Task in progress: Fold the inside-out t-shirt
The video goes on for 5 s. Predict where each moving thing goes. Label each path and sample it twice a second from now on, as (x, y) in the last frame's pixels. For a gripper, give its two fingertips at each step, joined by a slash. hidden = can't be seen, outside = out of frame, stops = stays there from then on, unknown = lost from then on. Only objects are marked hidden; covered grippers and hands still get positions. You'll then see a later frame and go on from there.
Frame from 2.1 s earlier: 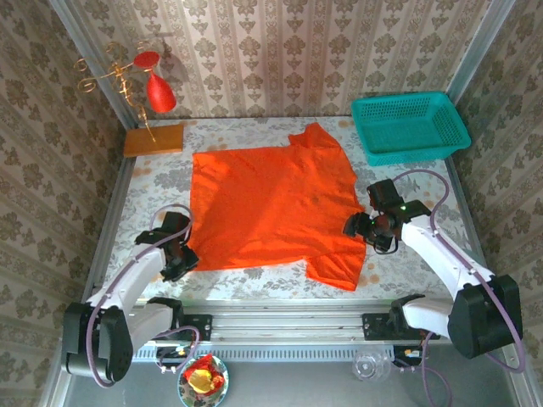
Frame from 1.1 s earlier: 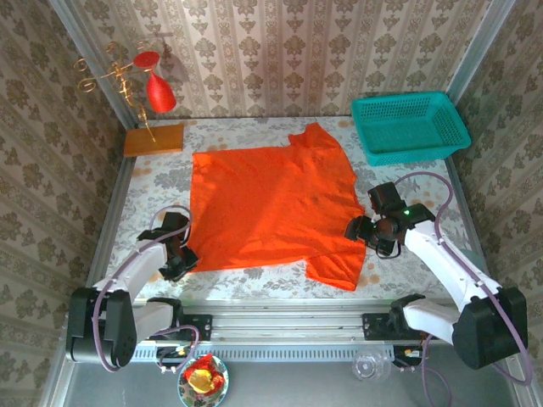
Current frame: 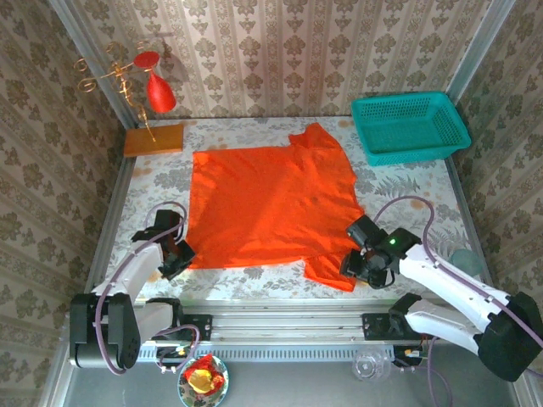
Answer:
robot's left gripper: (185, 266)/(185, 265) (185, 266)/(186, 265) (185, 266)/(185, 265) (181, 263)/(182, 263) (179, 256)/(180, 256) (183, 232)/(184, 232) (188, 218)/(189, 218) (184, 211)/(191, 208) (196, 231)/(197, 231) stops
robot's right gripper: (346, 273)/(362, 279) (346, 284)/(357, 290) (351, 288)/(355, 291) (354, 280)/(355, 280) (358, 267)/(359, 267) (351, 220)/(352, 220) (346, 204)/(347, 204) (345, 200)/(346, 200) (340, 187)/(351, 189) (345, 220)/(357, 223) (353, 233)/(363, 235)

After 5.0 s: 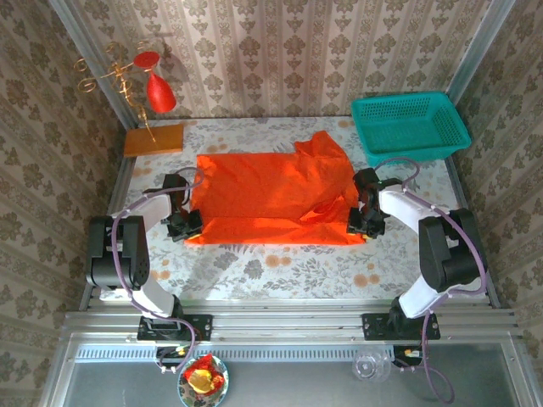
orange t-shirt: (279, 196) (281, 198) (281, 199) (281, 199) (279, 202) (277, 208) (274, 213) stops
robot's left gripper: (196, 235)/(197, 234) (195, 235)/(196, 235) (198, 231)/(199, 231) (201, 231)/(202, 230) (202, 229)/(203, 229) (202, 229)/(203, 229) (193, 246)/(194, 246) (186, 213)/(189, 211) (186, 179)/(192, 177) (186, 174)/(193, 172) (190, 175)/(196, 175)
robot's right gripper: (353, 233)/(363, 235) (365, 243)/(366, 244) (344, 224)/(354, 226) (309, 220)/(315, 221) (310, 206)/(317, 208) (341, 231)/(351, 236) (340, 243)/(353, 251) (337, 219)/(350, 225) (327, 181)/(341, 185) (327, 166)/(340, 169) (329, 161)/(342, 165)

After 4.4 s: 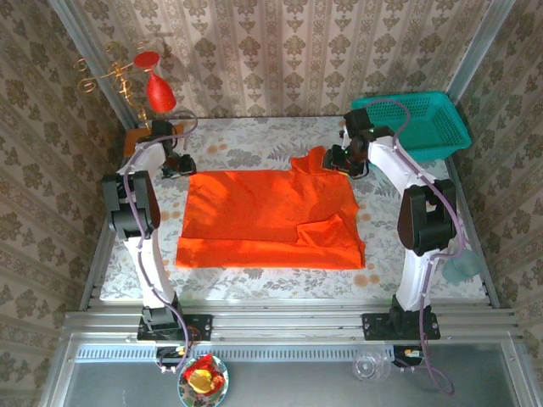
orange t-shirt: (274, 216) (274, 216) (274, 216) (274, 216) (274, 216) (274, 216) (274, 215) (273, 219) (273, 227) (273, 232) (272, 232)
robot's left gripper: (186, 174)/(193, 173) (189, 176)/(195, 175) (193, 176)/(194, 176) (193, 176)/(194, 176) (193, 176)/(194, 176) (194, 176)/(194, 176) (193, 168)/(193, 168) (186, 176)/(187, 176) (185, 194)/(186, 193) (184, 213)/(184, 213) (177, 212)/(184, 208)
robot's right gripper: (327, 167)/(340, 171) (329, 160)/(342, 164) (326, 158)/(338, 160) (325, 152)/(333, 151) (328, 159)/(336, 159) (334, 160)/(335, 160) (339, 146)/(340, 146) (347, 170)/(348, 170) (354, 196)/(354, 196) (353, 217)/(354, 217) (335, 205)/(346, 207)

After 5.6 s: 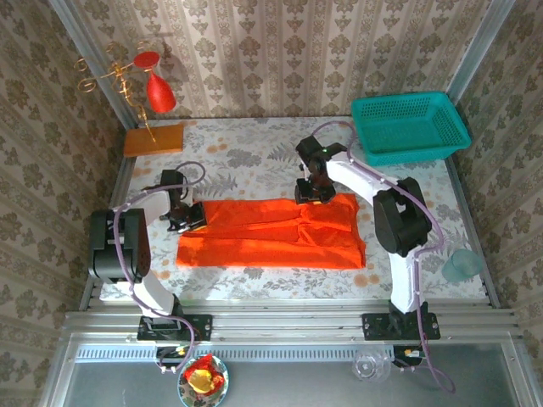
robot's left gripper: (203, 225)/(204, 225) (216, 213)/(219, 212) (274, 202)/(278, 202) (312, 209)/(317, 210) (319, 220)/(323, 220) (325, 243)/(328, 243) (318, 236)/(321, 237) (253, 219)/(257, 219) (202, 239)/(205, 237) (199, 241)/(201, 240) (196, 241)/(197, 240)
robot's right gripper: (303, 202)/(315, 202) (307, 209)/(307, 209) (308, 241)/(320, 240) (337, 220)/(352, 224) (328, 230)/(338, 234) (349, 228)/(362, 233) (329, 235)/(335, 236) (348, 229)/(355, 230) (351, 201)/(360, 204) (344, 201)/(351, 205) (352, 199)/(353, 199)

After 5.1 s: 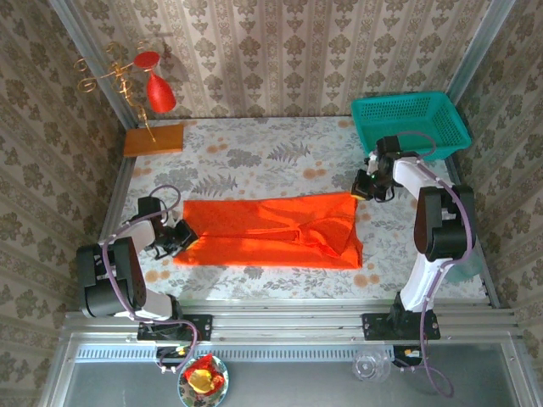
robot's left gripper: (195, 241)/(197, 240) (195, 235)/(198, 232) (201, 226)/(204, 223) (201, 229)/(203, 227) (200, 222)/(202, 220) (203, 221)/(206, 218) (199, 228)/(202, 226) (196, 237)/(198, 236) stops
robot's right gripper: (354, 195)/(354, 195) (355, 195)/(364, 199) (326, 228)/(327, 229) (336, 244)/(337, 244) (303, 224)/(304, 225) (304, 229)/(309, 231) (339, 214)/(349, 216) (352, 221)/(368, 222) (349, 227)/(364, 228) stops

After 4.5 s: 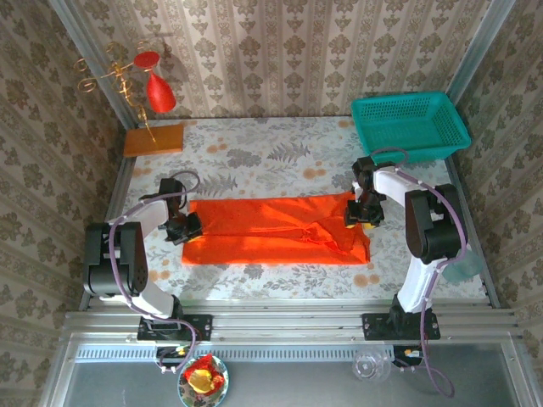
orange t-shirt: (277, 230) (277, 230) (277, 230) (276, 230) (276, 230) (298, 227) (312, 226) (294, 226) (277, 228) stops
robot's left gripper: (196, 237)/(198, 236) (196, 237)/(198, 236) (195, 237)/(197, 236) (195, 237)/(197, 236) (195, 237)/(197, 236) (194, 236)/(196, 235) (208, 231)/(208, 230) (224, 231)/(225, 231) (225, 231)/(225, 231) (225, 231)/(225, 231) (223, 219)/(227, 218)
robot's right gripper: (351, 226)/(365, 227) (353, 227)/(363, 228) (350, 226)/(363, 227) (348, 219)/(363, 220) (349, 225)/(359, 225) (358, 224)/(358, 224) (385, 209)/(386, 209) (314, 211)/(315, 211) (264, 218)/(265, 218) (254, 214)/(255, 214) (248, 200)/(261, 199)

